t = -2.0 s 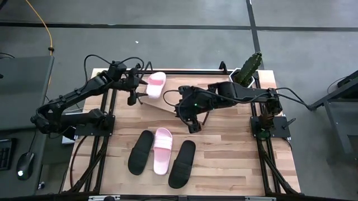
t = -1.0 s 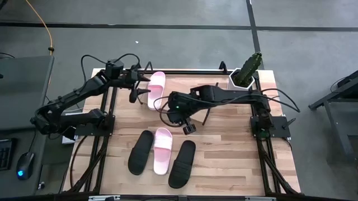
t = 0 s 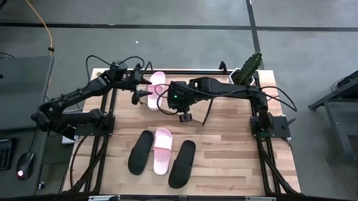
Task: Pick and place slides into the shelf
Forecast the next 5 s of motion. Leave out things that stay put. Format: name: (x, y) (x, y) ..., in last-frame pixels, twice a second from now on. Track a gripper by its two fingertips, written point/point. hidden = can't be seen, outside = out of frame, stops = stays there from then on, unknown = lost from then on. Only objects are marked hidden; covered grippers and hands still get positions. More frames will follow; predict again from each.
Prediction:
pink slide: (156, 90) (156, 90) (156, 90) (156, 90) (156, 90) (155, 90) (151, 89) (148, 88) (145, 87) stops
robot's left gripper: (152, 84)/(152, 93) (159, 80)/(160, 90) (163, 83)/(163, 93) (165, 89)/(164, 97) (164, 94)/(163, 102) (163, 95)/(163, 103) (159, 94)/(159, 102) (155, 93)/(155, 102) (149, 91)/(149, 99) (146, 90)/(147, 98) (143, 87)/(144, 96)
robot's right gripper: (175, 108)/(175, 104) (175, 108)/(175, 104) (181, 110)/(181, 107) (182, 112)/(181, 109) stops

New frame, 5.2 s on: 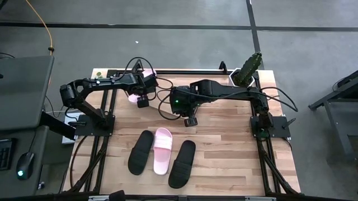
robot's left gripper: (142, 87)/(143, 95) (151, 88)/(152, 96) (160, 86)/(160, 96) (151, 99)/(149, 111) (147, 118)/(142, 130) (146, 128)/(140, 140) stops
robot's right gripper: (180, 113)/(180, 110) (181, 111)/(180, 108) (186, 105)/(186, 101) (185, 118)/(184, 114) (184, 131)/(183, 127) (180, 144)/(179, 140) (174, 154)/(173, 151) (168, 156)/(168, 152) (166, 155)/(166, 151) (166, 151)/(166, 148) (165, 151)/(165, 148)

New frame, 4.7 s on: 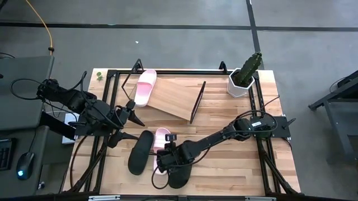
pink slide: (162, 151) (162, 151) (162, 150) (162, 150) (162, 150) (162, 148) (160, 140) (161, 122) (164, 105) (164, 97) (163, 90)
robot's left gripper: (145, 126)/(140, 138) (145, 126)/(140, 138) (145, 126)/(140, 138) (145, 126)/(140, 138) (145, 126)/(140, 138) (145, 126)/(140, 138) (145, 126)/(140, 138) (140, 120)/(135, 133) (136, 115)/(130, 127) stops
robot's right gripper: (165, 152)/(165, 148) (166, 150)/(166, 146) (165, 146)/(166, 143) (166, 145)/(166, 143) (166, 144)/(166, 144) (166, 142)/(166, 142) (164, 133)/(164, 133) (166, 115)/(166, 115) (168, 98)/(168, 98) (167, 90)/(167, 90) (167, 84)/(167, 84)

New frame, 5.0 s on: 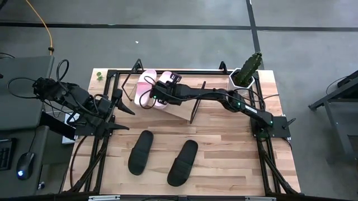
pink slide: (163, 90) (161, 91) (159, 91) stops
robot's right gripper: (167, 84)/(167, 84) (163, 82)/(163, 82) (165, 84)/(165, 84) (160, 85)/(160, 85) (158, 88)/(159, 84) (158, 86)/(161, 81) (162, 100)/(164, 95) (162, 106)/(163, 101) (162, 107)/(163, 102) (156, 108)/(158, 102) (155, 107)/(157, 101)

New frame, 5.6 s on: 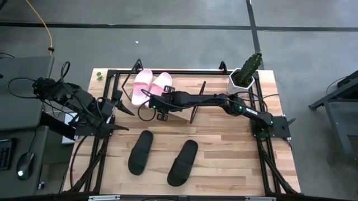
robot's left gripper: (135, 116)/(130, 129) (133, 112)/(130, 124) (131, 115)/(128, 127) (133, 126)/(130, 136) (132, 155)/(126, 165) (135, 158)/(129, 168) (134, 171)/(127, 182) (140, 171)/(134, 181) (139, 163)/(135, 173) (138, 157)/(134, 166) (140, 158)/(136, 166)
robot's right gripper: (160, 106)/(162, 100) (163, 108)/(164, 102) (162, 121)/(163, 114) (162, 138)/(163, 131) (162, 145)/(164, 137) (161, 146)/(162, 138) (161, 148)/(163, 140) (160, 150)/(161, 142) stops

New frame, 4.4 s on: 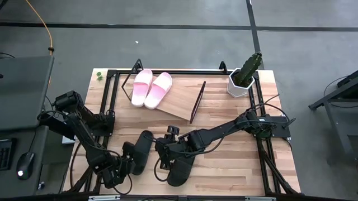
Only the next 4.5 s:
black slide: (140, 152) (141, 153) (140, 153) (139, 152) (139, 151) (139, 150) (137, 149) (135, 149) (141, 145) (150, 141)
robot's left gripper: (138, 157)/(134, 167) (139, 157)/(136, 166) (142, 159)/(139, 167) (139, 152)/(137, 159) (138, 150)/(136, 158) (136, 154)/(136, 154) (135, 153)/(135, 153) (134, 148)/(134, 148) (140, 144)/(140, 144) (149, 137)/(149, 137)

